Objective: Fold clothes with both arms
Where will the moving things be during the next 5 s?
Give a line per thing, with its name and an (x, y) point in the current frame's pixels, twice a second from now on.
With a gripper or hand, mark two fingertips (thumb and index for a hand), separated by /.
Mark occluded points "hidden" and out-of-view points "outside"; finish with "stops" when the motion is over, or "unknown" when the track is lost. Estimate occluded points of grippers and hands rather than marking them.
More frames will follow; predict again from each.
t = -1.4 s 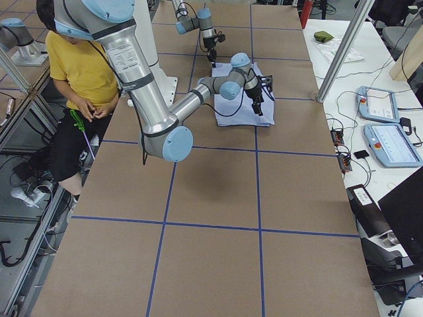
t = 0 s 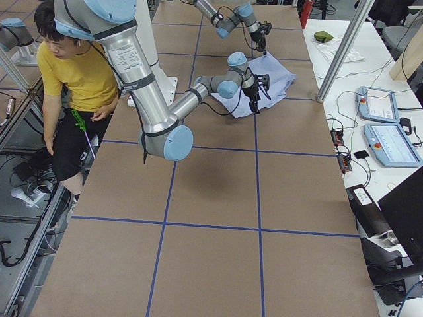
light blue shirt: (254, 85) (259, 85) (263, 85) stops
hand on the left: (53, 146)/(52, 155) (54, 146)/(53, 155) (54, 145)/(53, 155) (58, 137)/(57, 146) (65, 122)/(63, 130) (71, 110)/(70, 117) (78, 105)/(78, 112) (84, 101)/(86, 107) (81, 99)/(81, 104) (84, 101)/(83, 106) (88, 105)/(87, 111)
hand on the right: (94, 114)/(91, 120) (94, 114)/(91, 119) (94, 114)/(92, 119) (93, 113)/(91, 118) (91, 112)/(90, 116) (89, 109)/(88, 114) (86, 106)/(85, 111) (83, 103)/(82, 107) (80, 101)/(79, 105) (83, 103)/(82, 107) (88, 106)/(87, 110)
robot's left gripper: (270, 56)/(269, 56) (289, 58)/(289, 58) (287, 50)/(284, 56) (282, 45)/(278, 53) (281, 46)/(277, 54) (281, 46)/(276, 54) (280, 46)/(276, 54) (280, 46)/(276, 54) (279, 45)/(274, 53) (256, 51)/(253, 56) (230, 63)/(228, 67)
robot's right gripper: (259, 101)/(258, 113) (258, 98)/(257, 110) (251, 91)/(248, 104) (241, 94)/(234, 106) (231, 96)/(223, 106) (231, 96)/(223, 106) (232, 96)/(226, 105) (230, 101)/(229, 102) (231, 99)/(231, 99) stops

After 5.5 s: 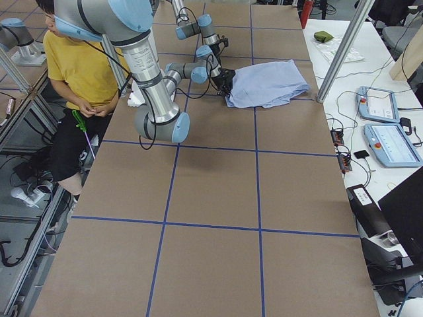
light blue shirt: (266, 85) (266, 85) (266, 85) (266, 85) (246, 88) (222, 87) (221, 87) (229, 86) (237, 85) (243, 85) (246, 86)
robot's left gripper: (221, 71)/(220, 75) (218, 75)/(217, 79) (218, 77)/(218, 79) (217, 74)/(217, 74) (203, 65)/(203, 65) (192, 52)/(192, 52) (210, 54)/(210, 54) (235, 50)/(235, 50) (253, 58)/(253, 58) (265, 65)/(265, 65) (266, 63)/(265, 67)
robot's right gripper: (232, 99)/(232, 99) (232, 99)/(231, 99) (232, 99)/(231, 99) (228, 99)/(228, 99) (204, 91)/(203, 91) (187, 77)/(187, 78) (210, 79)/(210, 79) (232, 82)/(232, 82) (251, 83)/(251, 84) (260, 90)/(260, 90) (263, 84)/(261, 90)

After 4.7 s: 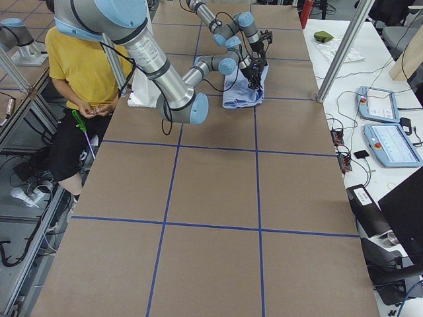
hand on the left: (92, 110)/(91, 117) (92, 110)/(91, 117) (92, 110)/(91, 117) (92, 110)/(91, 117) (92, 110)/(91, 116) (92, 109)/(91, 115) (92, 108)/(91, 114) (91, 108)/(90, 114) (93, 108)/(91, 114) (94, 107)/(89, 113) (88, 106)/(83, 112)
robot's left gripper: (266, 67)/(266, 67) (262, 58)/(259, 63) (244, 34)/(238, 40) (247, 4)/(238, 11) outside outside outside outside outside outside outside
robot's right gripper: (261, 91)/(261, 91) (263, 80)/(260, 89) (253, 84)/(253, 96) (250, 121)/(256, 135) (226, 172)/(233, 192) (206, 193)/(208, 215) (201, 199)/(200, 221) stops

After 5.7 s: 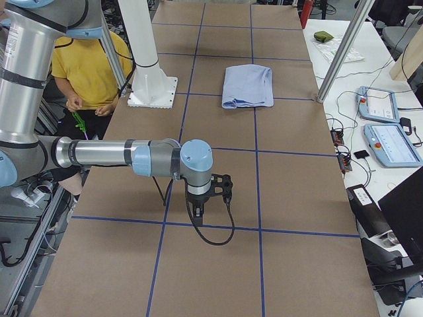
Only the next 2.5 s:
hand on the left: (79, 104)/(74, 111) (77, 110)/(75, 117) (75, 116)/(76, 123) (78, 117)/(78, 127) (81, 114)/(81, 127) (80, 113)/(79, 125)

